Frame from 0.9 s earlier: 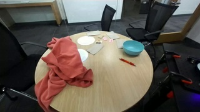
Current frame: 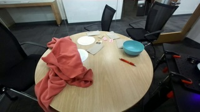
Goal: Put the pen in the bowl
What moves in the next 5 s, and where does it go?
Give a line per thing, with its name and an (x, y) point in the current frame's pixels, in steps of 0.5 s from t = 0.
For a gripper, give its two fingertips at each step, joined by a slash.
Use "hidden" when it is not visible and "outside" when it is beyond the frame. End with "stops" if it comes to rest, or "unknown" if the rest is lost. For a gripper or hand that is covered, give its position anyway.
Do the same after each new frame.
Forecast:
red pen: (128, 62) (128, 62) (128, 62) (128, 62) (128, 62) (128, 62) (128, 62) (128, 62) (127, 59) (126, 56) (126, 51)
gripper: (143, 16)/(139, 16) (136, 29)/(128, 33) (131, 40)/(121, 45) (131, 46)/(121, 52) (129, 51)/(121, 56) (128, 55)/(120, 61) (126, 57)/(119, 63) (124, 59)/(119, 63) (121, 60)/(119, 61) (119, 56)/(118, 57) (123, 45)/(121, 46)

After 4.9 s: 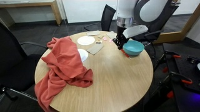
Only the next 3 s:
red pen: (125, 53) (130, 46) (135, 39) (136, 41) (132, 45) (131, 47) (131, 49)
gripper: (121, 48)/(119, 49) (129, 40)/(128, 40) (134, 35)/(133, 35) (136, 38)/(134, 38) (134, 41)/(132, 41) (135, 41)/(127, 41) (135, 38)/(124, 38)

